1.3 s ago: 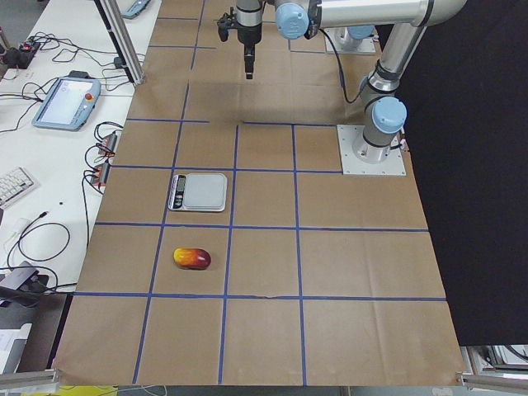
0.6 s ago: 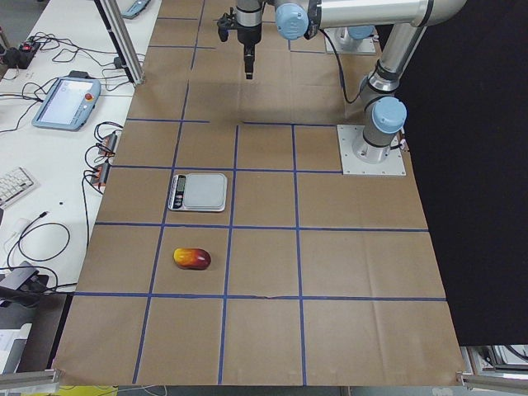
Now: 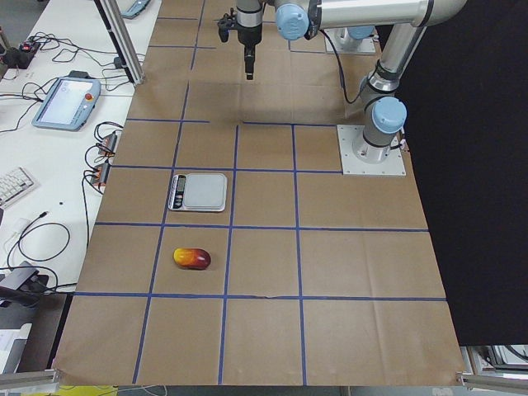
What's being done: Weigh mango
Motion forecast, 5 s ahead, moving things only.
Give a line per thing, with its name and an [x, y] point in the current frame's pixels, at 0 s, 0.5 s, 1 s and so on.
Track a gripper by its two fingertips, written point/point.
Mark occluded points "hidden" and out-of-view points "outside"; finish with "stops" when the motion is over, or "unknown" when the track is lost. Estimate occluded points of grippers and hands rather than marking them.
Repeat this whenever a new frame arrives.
red and yellow mango: [192, 258] [192, 258] [192, 258] [192, 258] [192, 258] [192, 258] [192, 258] [193, 258] [194, 259] [191, 231] [189, 198]
black robot gripper: [250, 79]/[250, 71] [242, 112]/[242, 103] [230, 152]/[231, 141] [210, 208]/[211, 196] [188, 249]/[190, 234] [176, 267]/[180, 251] [176, 271]/[181, 253] [177, 274]/[183, 256] [181, 274]/[187, 256] [180, 246]/[185, 229] [178, 212]/[183, 197]

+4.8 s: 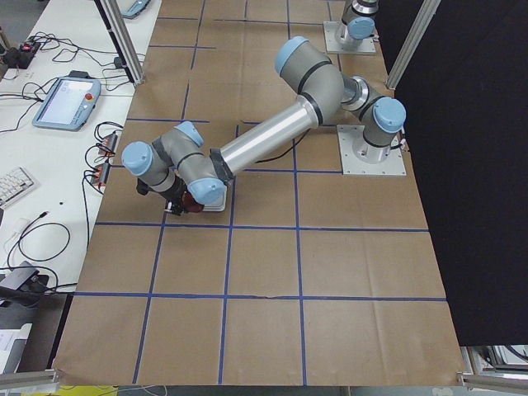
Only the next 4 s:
red and yellow mango: [187, 200] [192, 195] [196, 190] [200, 186] stops
black robot gripper: [177, 215]/[182, 200] [181, 210]/[185, 194] [185, 205]/[189, 188] [187, 196]/[191, 180] [194, 161]/[197, 147] [222, 100]/[222, 89] [239, 77]/[238, 68] [249, 77]/[249, 68] [259, 77]/[259, 68]

